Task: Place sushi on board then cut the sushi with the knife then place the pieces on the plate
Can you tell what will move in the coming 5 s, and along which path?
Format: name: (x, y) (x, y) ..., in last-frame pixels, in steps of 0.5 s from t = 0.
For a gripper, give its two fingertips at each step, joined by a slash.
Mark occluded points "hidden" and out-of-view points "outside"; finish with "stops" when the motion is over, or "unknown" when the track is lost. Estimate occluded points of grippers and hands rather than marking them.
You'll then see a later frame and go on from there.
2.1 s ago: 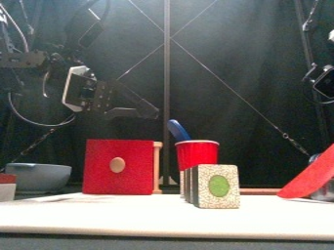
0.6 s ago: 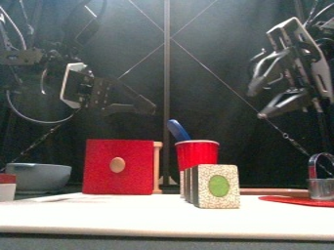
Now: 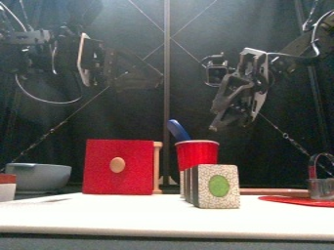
left gripper: (162, 81)/(161, 79) (151, 95)/(150, 93) (151, 92)/(150, 89) (153, 85)/(152, 82) (156, 69)/(155, 67) (157, 67)/(156, 65) (156, 69)/(155, 67) (155, 71)/(154, 69) (153, 76)/(152, 74) (150, 84)/(149, 81) (139, 90)/(138, 88)
right gripper: (213, 111)/(211, 129) (199, 135)/(197, 149) (205, 124)/(203, 129) (212, 87)/(213, 108) (216, 75)/(221, 90) (225, 90)/(230, 101) (234, 105)/(236, 110) (257, 134)/(257, 133) (243, 152)/(242, 149) (202, 161)/(203, 160) (193, 172)/(194, 170)

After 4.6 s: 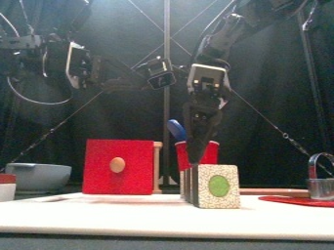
sushi piece with red centre: (194, 184) (194, 184) (201, 180) (219, 171) (240, 160) hidden (237, 184) (237, 184) (237, 184) (237, 184) hidden
left gripper: (149, 85)/(148, 82) (136, 92)/(135, 89) (128, 96)/(127, 93) (127, 97)/(126, 95) stops
right gripper: (194, 163)/(195, 162) (193, 174)/(194, 173) (200, 178)/(200, 175) (218, 171)/(218, 167) (239, 161)/(240, 157) (238, 169)/(243, 169) (227, 176)/(242, 178) (217, 168)/(230, 169) (204, 157)/(205, 156) (192, 167)/(195, 166) (199, 176)/(200, 175)

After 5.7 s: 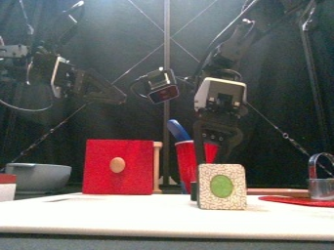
dark green sushi piece: (206, 191) (231, 164) (245, 163) (251, 179) (253, 186) stops
sushi piece with red centre: (216, 186) (216, 186) (216, 186) (216, 186) (216, 186) (216, 186) (208, 186) (199, 186) (190, 185) stops
sushi piece with green centre: (222, 186) (222, 186) (222, 186) (222, 186) (222, 186) (222, 186) (215, 186) (207, 186) (199, 186) stops
right gripper: (209, 189)/(206, 187) (232, 166)/(230, 162) (244, 164)/(245, 161) (248, 178)/(252, 176) (243, 175)/(247, 174) (233, 161)/(233, 159) (227, 165)/(226, 163) (223, 174)/(221, 173) (218, 183)/(216, 182) (216, 163)/(214, 162) (209, 149)/(202, 146)

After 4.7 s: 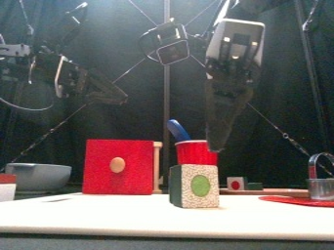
sushi piece with red centre: (188, 185) (188, 185) (188, 185) (188, 185) (187, 185) (198, 178) (231, 165) (278, 171) (273, 185) stops
right gripper: (216, 151)/(213, 151) (204, 146)/(195, 145) (196, 143)/(183, 150) (193, 161)/(180, 164) (193, 177)/(180, 177) (202, 179)/(193, 177) (233, 168)/(227, 164) (280, 171)/(276, 168) (276, 178)/(264, 174) (255, 160)/(244, 154) (211, 167)/(204, 166)

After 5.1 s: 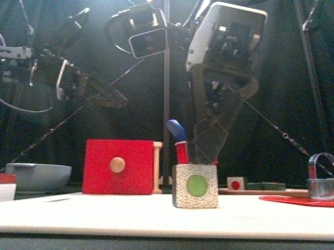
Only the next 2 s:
sushi piece with green centre: (195, 186) (198, 186) (253, 168) (281, 174) (295, 182)
left gripper: (126, 104)/(125, 101) (122, 110)/(121, 107) stops
right gripper: (202, 168)/(195, 169) (199, 189)/(196, 185) (253, 169)/(254, 165) (282, 172)/(279, 171) (296, 177)/(290, 178)

